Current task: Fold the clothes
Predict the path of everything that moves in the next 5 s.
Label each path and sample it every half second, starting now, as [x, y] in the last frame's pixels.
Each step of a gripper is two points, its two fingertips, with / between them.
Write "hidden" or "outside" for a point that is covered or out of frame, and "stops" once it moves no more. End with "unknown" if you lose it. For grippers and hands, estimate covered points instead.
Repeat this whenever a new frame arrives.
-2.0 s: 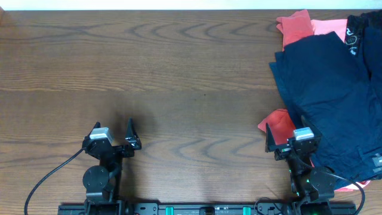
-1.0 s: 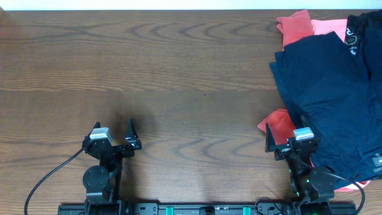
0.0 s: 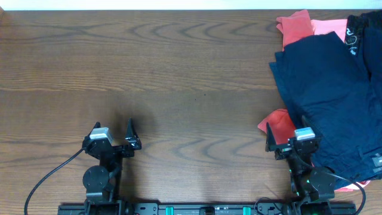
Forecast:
robot's left gripper: [102, 118]/[133, 117] [100, 115]/[132, 113] [102, 110]/[133, 106] stops
robot's right gripper: [269, 123]/[302, 117] [281, 111]/[316, 109] [287, 91]/[319, 90] [294, 102]/[307, 102] [305, 97]/[306, 97] [303, 88]/[308, 88] [293, 100]/[296, 100] [307, 89]/[307, 89] [300, 94]/[300, 94] [233, 82]/[236, 81] [281, 86]/[297, 87]

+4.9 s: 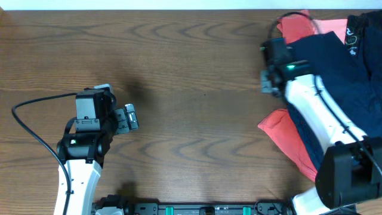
navy blue shorts: [333, 105] [333, 105] [333, 105] [333, 105] [322, 101] [284, 96] [277, 95] [277, 95] [250, 99] [184, 93] [169, 91]
robot's left gripper: [104, 109]/[135, 105] [104, 109]/[135, 105] [104, 109]/[135, 105] [104, 109]/[135, 105] [104, 109]/[135, 105] [109, 105]/[139, 101] [158, 111]/[182, 109] [208, 131]/[231, 127] [203, 137]/[203, 136] [89, 97]/[109, 79] [143, 139]/[166, 123]
robot's right gripper: [273, 83]/[289, 83] [291, 98]/[307, 101] [287, 102]/[301, 105] [297, 103]/[297, 103] [261, 83]/[261, 83] [185, 87]/[191, 86] [251, 88]/[282, 87] [286, 95]/[318, 101] [286, 97]/[318, 103] [275, 97]/[305, 103] [267, 99]/[295, 105]

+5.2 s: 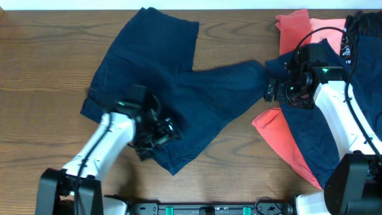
navy blue shorts: [169, 91] [157, 86] [149, 82] [149, 83] [148, 84] [147, 88] [147, 88] [149, 91] [167, 88] [178, 87] [164, 91]
robot's left gripper: [162, 149]/[185, 134] [172, 156]/[173, 155] [129, 157]/[145, 137] [138, 157]/[152, 137] [139, 149]/[141, 146] [138, 150]/[140, 148] [137, 150]/[140, 148] [138, 154]/[140, 151] [146, 140]/[147, 140] [135, 122]/[136, 121] [115, 103]/[116, 102]
robot's right gripper: [266, 95]/[294, 101] [265, 96]/[293, 102] [249, 103]/[275, 109] [231, 102]/[255, 108] [233, 103]/[251, 110] [227, 105]/[245, 114] [236, 114]/[255, 123] [239, 113]/[239, 113] [272, 92]/[272, 92] [261, 51]/[261, 51] [219, 34]/[219, 34]

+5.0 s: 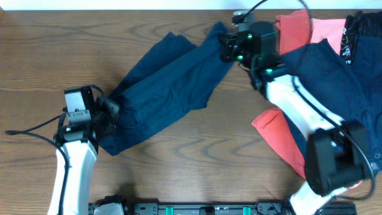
navy blue shorts: [164, 91] [157, 90] [157, 94] [157, 99] [158, 103] [158, 109] [182, 99] [194, 96] [190, 94] [162, 90] [78, 80]
robot's left gripper: [115, 103]/[116, 102] [104, 126]/[110, 104] [102, 139]/[112, 113] [118, 124]/[118, 123] [110, 117]/[111, 117] [129, 100]/[129, 99] [176, 82]/[176, 81] [191, 81]/[209, 77] [161, 91]/[180, 82] [131, 79]/[132, 79] [60, 117]/[68, 91]
robot's right gripper: [219, 34]/[219, 34] [200, 60]/[224, 56] [216, 76]/[241, 72] [217, 70]/[224, 68] [179, 104]/[179, 104] [149, 135]/[155, 131] [231, 89]/[239, 88] [252, 93]/[261, 93] [255, 99]/[266, 99] [258, 92]/[269, 93] [258, 91]/[270, 91]

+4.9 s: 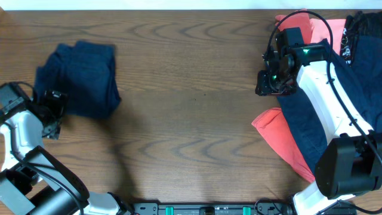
robot's left gripper: [57, 117]/[65, 91] [124, 96]/[145, 83] [138, 116]/[168, 114] [117, 135]/[150, 138] [114, 136]/[148, 139] [114, 136]/[148, 139] [115, 137]/[148, 140] [115, 137]/[148, 140] [115, 137]/[148, 140] [103, 135]/[136, 133] [103, 119]/[134, 117]
robot's right gripper: [258, 91]/[269, 91] [264, 85]/[287, 91] [297, 92]/[319, 102] [292, 118]/[324, 122] [281, 149]/[311, 154] [275, 147]/[307, 145] [275, 119]/[309, 114] [270, 123]/[303, 117] stops

